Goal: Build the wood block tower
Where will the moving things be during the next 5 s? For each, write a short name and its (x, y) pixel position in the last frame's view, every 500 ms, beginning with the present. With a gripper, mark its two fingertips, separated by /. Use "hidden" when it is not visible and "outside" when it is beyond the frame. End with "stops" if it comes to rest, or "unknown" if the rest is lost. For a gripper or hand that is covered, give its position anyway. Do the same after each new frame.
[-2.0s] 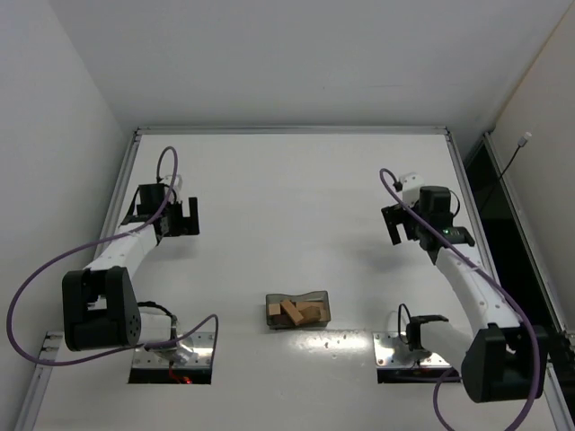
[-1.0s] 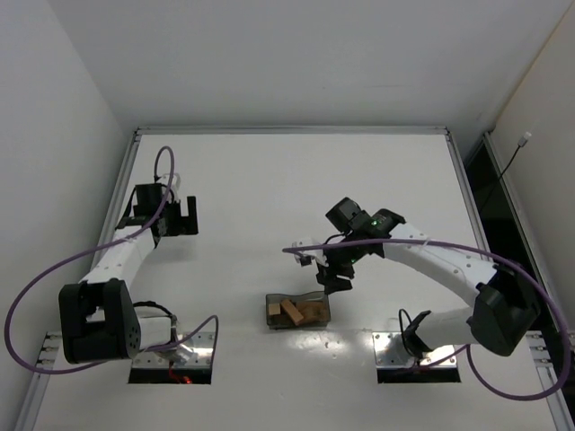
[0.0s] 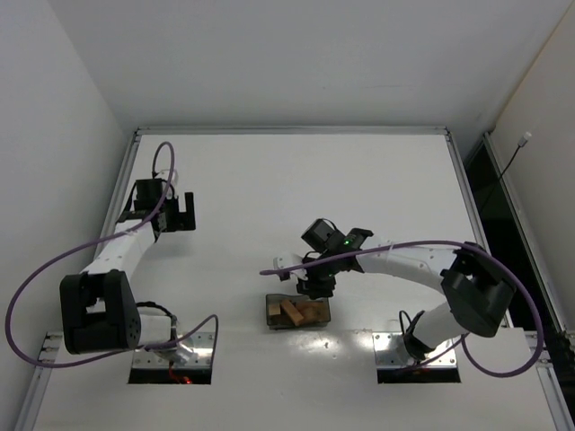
smoky transparent plastic bin: (297, 310) (297, 304) (296, 276) (294, 247) (292, 224) (282, 222) (280, 214) (281, 204) (281, 200) (285, 186) (321, 148)
long light wood block: (291, 312) (292, 306) (291, 277) (290, 248) (288, 224) (279, 228) (276, 269) (282, 294) stops
long light wood block: (310, 307) (310, 300) (308, 272) (306, 244) (303, 220) (293, 216) hidden hidden hidden hidden (296, 260)
light wood cube: (274, 309) (274, 304) (273, 274) (273, 244) (271, 220) (260, 224) (258, 244) (258, 243) hidden (247, 239) (247, 239)
light wood cube: (323, 314) (323, 307) (320, 277) (316, 247) (312, 221) (303, 216) hidden hidden hidden hidden (284, 246)
tan wood wedge block: (282, 320) (281, 314) hidden hidden hidden hidden (268, 216) (269, 211) (259, 225) (256, 251) (256, 251)
dark wood arch block: hidden hidden hidden hidden (283, 221) (272, 220) (272, 214) (274, 208) hidden hidden (277, 233)
robot's right gripper: (310, 298)/(308, 288) (310, 293)/(310, 293) (314, 225)/(314, 225) (317, 209)/(317, 209) (303, 221)/(303, 221) (289, 217)/(289, 217) (285, 208)/(285, 208) (286, 199)/(286, 199) (287, 196)/(287, 196) (293, 181)/(293, 181) (342, 145)/(342, 145)

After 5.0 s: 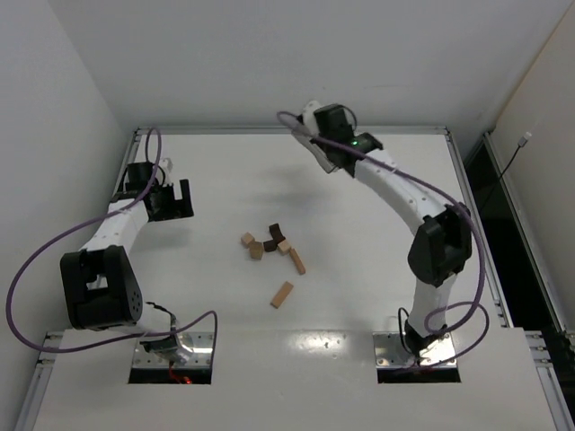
smoky transparent plastic bin: (317, 148) (380, 148) (414, 160) (419, 161) stops
long light wood block: (296, 260) (296, 260) (296, 260) (296, 260) (296, 260) (296, 260) (296, 260) (299, 260) (301, 252) (300, 236) (285, 244)
light wood cube: (284, 246) (284, 246) (284, 246) (284, 246) (284, 246) (284, 246) (284, 246) (284, 246) (284, 246) (282, 248) (275, 256)
dark wood arch block: (277, 233) (277, 233) (277, 233) (277, 233) (277, 233) (277, 233) (277, 233) (277, 233) (277, 233) (275, 235) (266, 239)
robot's right gripper: (342, 145)/(342, 145) (396, 160)/(396, 160) (426, 171)/(426, 171) (426, 168)/(441, 167) (384, 152)/(399, 145) (308, 254)/(318, 239) (299, 265)/(309, 254) (296, 263)/(300, 260) (300, 258)/(302, 257) (292, 236)/(294, 235) (278, 249)/(279, 248)

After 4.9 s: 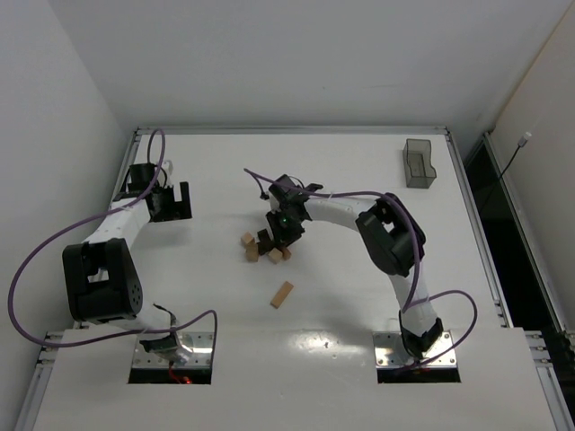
long light wood block: (282, 295) (282, 295) (282, 295) (282, 295) (282, 295) (282, 295) (282, 295) (282, 294) (281, 292) (304, 268) (293, 202)
long light wood block: (283, 248) (295, 218) (282, 223) (276, 224) stops
robot's left gripper: (162, 218)/(191, 215) (163, 218)/(192, 215) (163, 218)/(192, 215) (164, 218)/(192, 215) (164, 217)/(193, 215) (229, 231)/(250, 246) (263, 275)/(277, 294) (279, 287)/(291, 304) (280, 291)/(286, 297) (301, 273)/(305, 276) (300, 198)/(304, 200)
robot's right gripper: (279, 249)/(280, 248) (289, 218)/(291, 218) (272, 228)/(273, 229) (273, 215)/(281, 219) (311, 203)/(324, 203) (355, 188)/(369, 181) (397, 187)/(412, 181) (403, 189)/(419, 184) (406, 190)/(421, 186) (404, 190)/(419, 186) (399, 193)/(414, 190)

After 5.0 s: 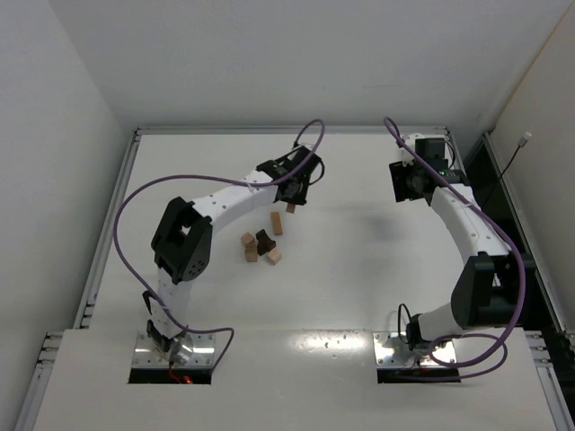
long light wood block: (293, 201) (259, 200) (262, 225) (276, 228) stops
long light wood block: (276, 224) (276, 224) (278, 223) (287, 222) (289, 222) stops
dark wood arch block: (265, 239) (265, 239) (271, 241) (284, 246) stops
robot's left gripper: (293, 198)/(298, 200) (257, 199)/(262, 199) (261, 229)/(266, 229) (278, 225)/(283, 226) (279, 223)/(283, 223) (274, 221)/(286, 222) (271, 220)/(281, 220) (263, 210)/(291, 210) (265, 225)/(293, 227) (275, 222)/(303, 223) (276, 223)/(301, 224)
robot's right gripper: (399, 193)/(414, 190) (397, 194)/(412, 191) (396, 196)/(411, 193) (396, 197)/(411, 193) (395, 197)/(410, 194) (394, 198)/(409, 195) (392, 198)/(406, 195) (384, 201)/(399, 197) (382, 202)/(397, 197) stops

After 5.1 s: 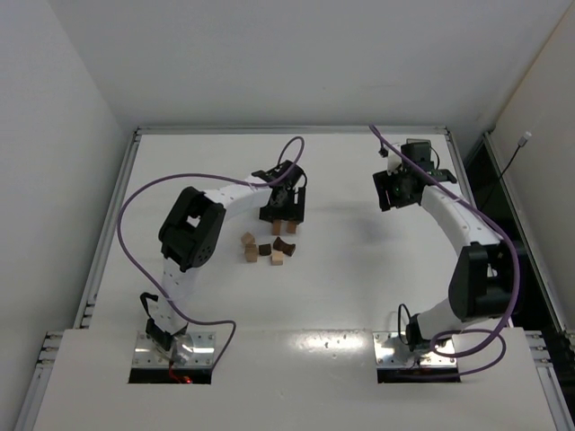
robot's left gripper: (277, 222)/(298, 224) (280, 221)/(291, 222) (282, 214)/(293, 214) (275, 216)/(298, 214) (266, 181)/(297, 184) (181, 191)/(208, 181) (181, 192)/(204, 180) (182, 192)/(204, 179) (184, 194)/(204, 180) stops
robot's right gripper: (381, 206)/(396, 201) (381, 206)/(396, 202) (380, 208)/(395, 204) (377, 209)/(392, 204) (368, 216)/(383, 204) (310, 227)/(310, 227) (284, 237)/(284, 237) (279, 235)/(279, 235) (279, 237)/(279, 237) (277, 233)/(277, 233) (276, 232)/(276, 231)

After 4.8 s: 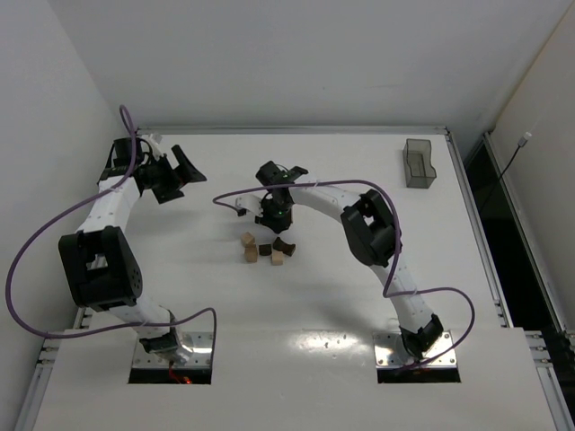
light wood cube: (277, 258) (277, 258) (277, 258) (277, 258) (277, 268) stops
robot's left gripper: (186, 192)/(206, 178) (188, 193)/(207, 179) (188, 193)/(207, 179) (189, 193)/(207, 179) (186, 195)/(203, 182) (216, 219)/(241, 220) (229, 227)/(248, 232) (241, 232)/(256, 237) (242, 238)/(253, 242) (245, 240)/(255, 245) (248, 241)/(256, 246)
robot's right gripper: (276, 232)/(276, 231) (277, 233)/(277, 230) (277, 233)/(277, 229) (277, 231)/(277, 231) (260, 239)/(260, 239) (317, 229)/(319, 222) (355, 215)/(362, 206) stops

